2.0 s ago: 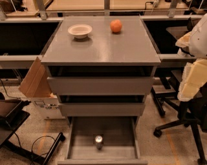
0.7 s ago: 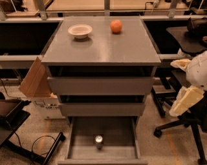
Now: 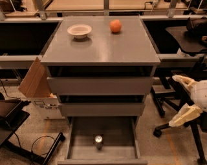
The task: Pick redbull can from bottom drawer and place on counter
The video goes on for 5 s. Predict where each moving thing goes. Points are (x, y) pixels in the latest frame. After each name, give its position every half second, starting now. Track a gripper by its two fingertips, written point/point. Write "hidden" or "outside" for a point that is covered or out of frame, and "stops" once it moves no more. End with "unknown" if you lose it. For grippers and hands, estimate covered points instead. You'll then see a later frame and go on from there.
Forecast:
robot gripper with yellow fingers: (173, 77)/(170, 125) (169, 84)/(166, 130) (168, 83)/(166, 130) (146, 103)/(143, 143) (131, 118)/(124, 152) (129, 122)/(120, 153) (124, 120)/(115, 149) (115, 121)/(107, 148) (108, 124)/(101, 150) (105, 128)/(99, 149) (101, 132)/(97, 148)

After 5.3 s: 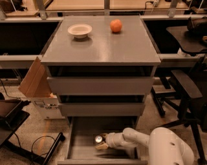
silver redbull can: (99, 142) (99, 140) (98, 138) (106, 125) (113, 106) (115, 90) (118, 76) (122, 62) (130, 42) (134, 27) (133, 26)
robot gripper with yellow fingers: (99, 135)/(96, 148) (98, 131)/(96, 142) (97, 127)/(95, 137) (104, 113)/(102, 123) (111, 92)/(108, 102) (113, 75)/(109, 84) (117, 60)/(112, 69) (122, 45)/(117, 52) (129, 25)/(125, 30) (131, 12)/(128, 15) (130, 11)/(126, 15)

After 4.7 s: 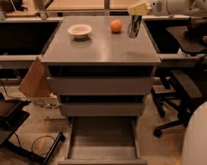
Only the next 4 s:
silver redbull can: (135, 22) (131, 27) (128, 33) (126, 37) stops
robot gripper with yellow fingers: (132, 7)/(129, 11) (129, 13)/(125, 17) (126, 19)/(121, 24) (124, 22)/(117, 29) (124, 22)/(114, 32) (124, 21)/(112, 35) (125, 21)/(111, 36) (141, 11)/(129, 29) (157, 2)/(147, 23)

